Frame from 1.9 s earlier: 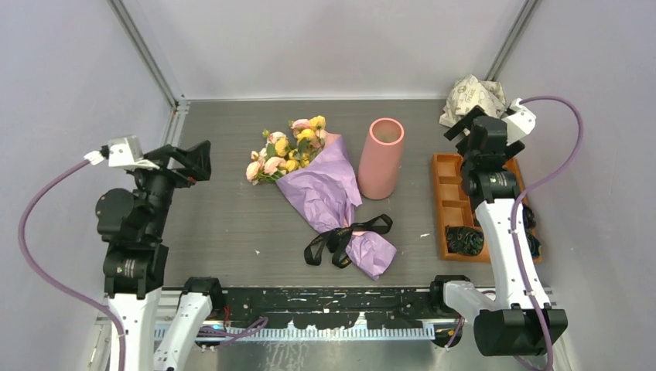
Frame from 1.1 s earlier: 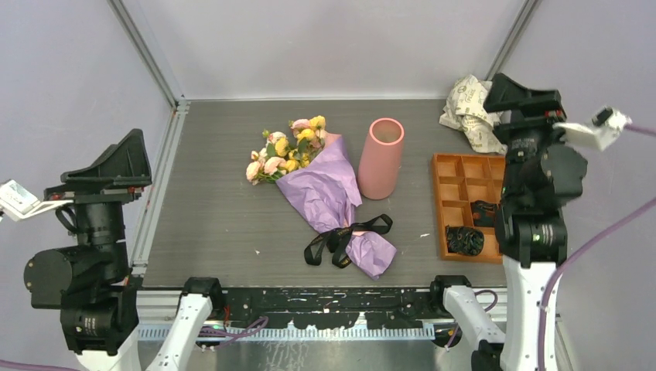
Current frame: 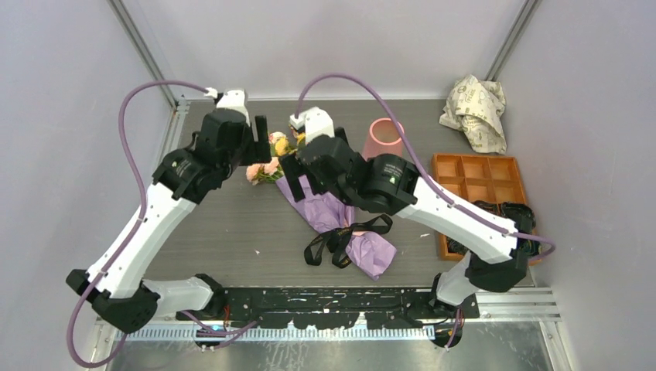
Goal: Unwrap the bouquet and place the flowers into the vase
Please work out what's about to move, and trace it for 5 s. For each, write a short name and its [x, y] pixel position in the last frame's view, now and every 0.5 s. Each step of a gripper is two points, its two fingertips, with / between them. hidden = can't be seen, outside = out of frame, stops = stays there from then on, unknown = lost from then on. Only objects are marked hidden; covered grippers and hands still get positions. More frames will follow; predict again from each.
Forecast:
bouquet in purple wrapping paper: [318, 192] [318, 192] [319, 192] [312, 187] [286, 185] [279, 185] [279, 186] [279, 187] stops
black ribbon: [346, 239] [346, 239] [345, 239] [334, 237] [306, 233] [295, 233] [294, 233] [294, 232] [295, 232] [296, 232] [293, 244]
robot's left gripper: [239, 145]/[268, 145] [269, 187]/[291, 186] [305, 197]/[319, 194] [305, 195]/[307, 194] [269, 192]/[271, 192] [267, 196]/[268, 195] [267, 197]/[268, 196] [267, 197]/[269, 197] [268, 198]/[269, 197] [268, 200]/[270, 199] [257, 192]/[261, 191]
robot's right gripper: [294, 179]/[328, 162] [330, 234]/[359, 221] [340, 229]/[370, 220] [347, 224]/[377, 217] [332, 228]/[360, 222] [332, 217]/[352, 215] [336, 219]/[340, 218] [326, 190]/[326, 190] [307, 162]/[307, 162] [312, 173]/[329, 169] [303, 224]/[318, 218]

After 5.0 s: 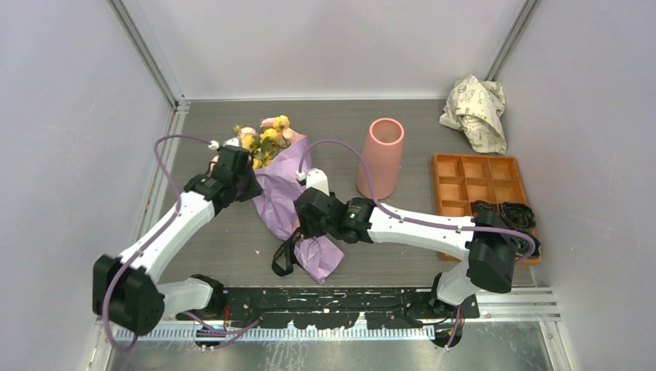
black ribbon: [293, 245] [293, 245] [290, 243] [287, 241] [285, 237] [293, 227] [301, 216] [304, 216] [304, 216] [302, 217] [296, 216]
robot's left gripper: [256, 191]/[260, 190] [242, 200]/[247, 199] [246, 208]/[250, 206] [252, 211]/[256, 210] [265, 212]/[269, 211] [259, 203]/[265, 202] [270, 228]/[281, 227] [285, 238]/[295, 239] [290, 237]/[296, 238] [294, 238]/[294, 238] [269, 219]/[269, 219]
robot's right gripper: [303, 226]/[318, 220] [292, 241]/[301, 237] [290, 239]/[295, 237] [288, 234]/[288, 234] [285, 212]/[285, 212] [301, 184]/[301, 184] [312, 166]/[312, 166] [312, 165]/[312, 165] [311, 166]/[311, 166] [311, 166]/[311, 166] [316, 162]/[316, 162]

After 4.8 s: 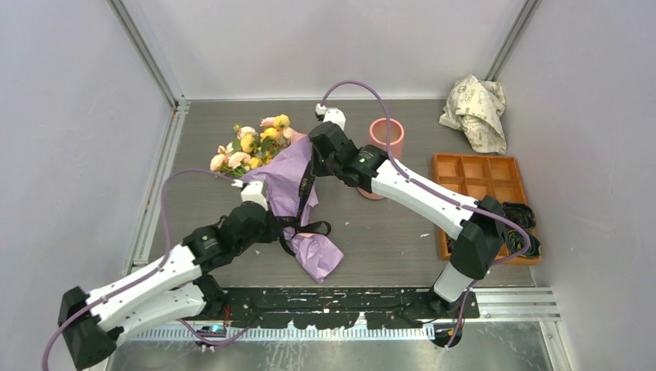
bouquet in purple wrapping paper: [279, 193] [279, 193] [279, 193] [279, 193] [279, 193] [279, 193] [279, 193] [279, 193] [284, 184] [299, 176] [301, 177]
black ribbon: [301, 217] [285, 212] [277, 209] [272, 208] [269, 209] [274, 215] [279, 220] stops
robot's left gripper: [280, 224]/[280, 224] [232, 210]/[232, 210] [174, 212]/[174, 212] [146, 210]/[146, 210] [133, 201]/[134, 199] [142, 205]/[152, 199] [236, 202]/[242, 201] [265, 221]/[266, 220] [273, 213]/[273, 213] [285, 197]/[285, 197] [290, 195]/[290, 195]
robot's right gripper: [314, 163]/[314, 163] [321, 158]/[321, 158] [336, 147]/[336, 147] [352, 139]/[352, 139] [352, 120]/[352, 120] [324, 95]/[327, 95] [327, 142]/[346, 140] [315, 227]/[331, 222] [314, 232]/[321, 230] [322, 228]/[322, 228] [326, 235]/[334, 233]

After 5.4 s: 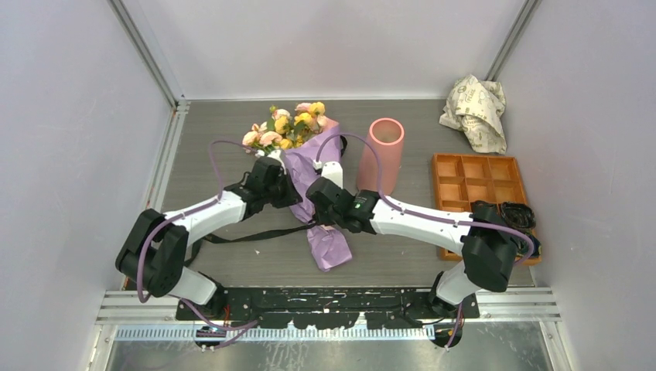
robot's left gripper: [301, 199]/[301, 199] [315, 221]/[315, 221] [303, 226]/[306, 226] [292, 234]/[299, 234] [295, 233]/[300, 232] [297, 232]/[297, 232] [291, 230]/[291, 230] [286, 225]/[286, 225] [278, 231]/[281, 231] [281, 226]/[289, 227] [281, 212]/[290, 215]
robot's right gripper: [319, 214]/[327, 212] [329, 217]/[336, 216] [326, 223]/[335, 221] [313, 229]/[321, 227] [311, 231]/[319, 230] [305, 223]/[311, 222] [313, 220]/[313, 220] [319, 217]/[320, 216] [331, 216]/[339, 215] stops

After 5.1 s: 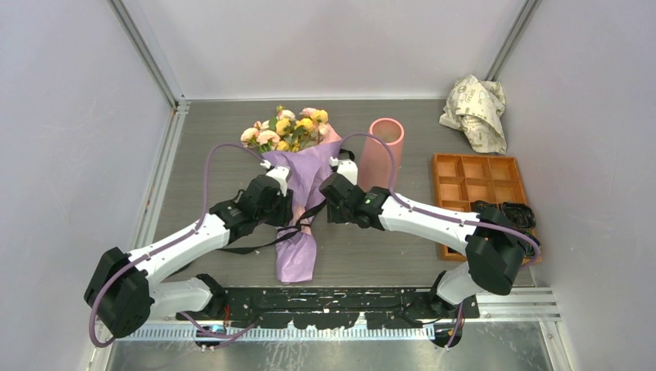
robot's left gripper: [282, 212]/[291, 215] [286, 216]/[294, 219] [287, 221]/[292, 223] [288, 228]/[293, 229] [288, 232]/[293, 234] [298, 217]/[298, 218] [296, 217]/[296, 217] [296, 217]/[297, 217] [296, 216]/[296, 216] [297, 212]/[297, 212] [289, 209]/[289, 209]
robot's right gripper: [330, 214]/[339, 213] [331, 214]/[340, 213] [331, 215]/[340, 214] [331, 215]/[340, 214] [331, 216]/[340, 215] [326, 219]/[333, 218] [316, 219]/[322, 218] [308, 219]/[315, 218] [307, 219]/[315, 217] [306, 224]/[313, 222] [311, 221]/[311, 221]

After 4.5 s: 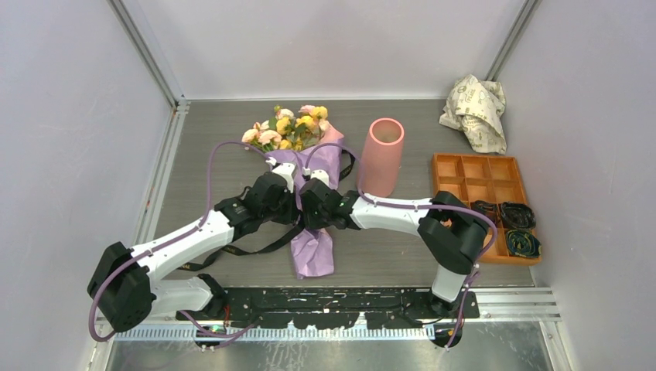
black ribbon: [282, 222] [281, 222] [274, 222] [273, 222] [271, 222] [267, 219] [267, 221] [274, 228] stops
robot's left gripper: [297, 212]/[297, 212] [288, 209]/[288, 209] [259, 211]/[259, 211] [260, 211]/[260, 211] [259, 209]/[259, 209] [257, 209]/[257, 209] [244, 201]/[244, 201] [234, 201]/[234, 201] [266, 191]/[272, 188] stops
robot's right gripper: [306, 224]/[313, 222] [312, 221]/[312, 221] [328, 207]/[329, 207] [295, 221]/[303, 218] [288, 222]/[296, 218] [293, 210]/[293, 210] [323, 201]/[323, 201] [360, 211]/[360, 211] [336, 208]/[352, 205] [320, 215]/[335, 209] [315, 205]/[326, 200]

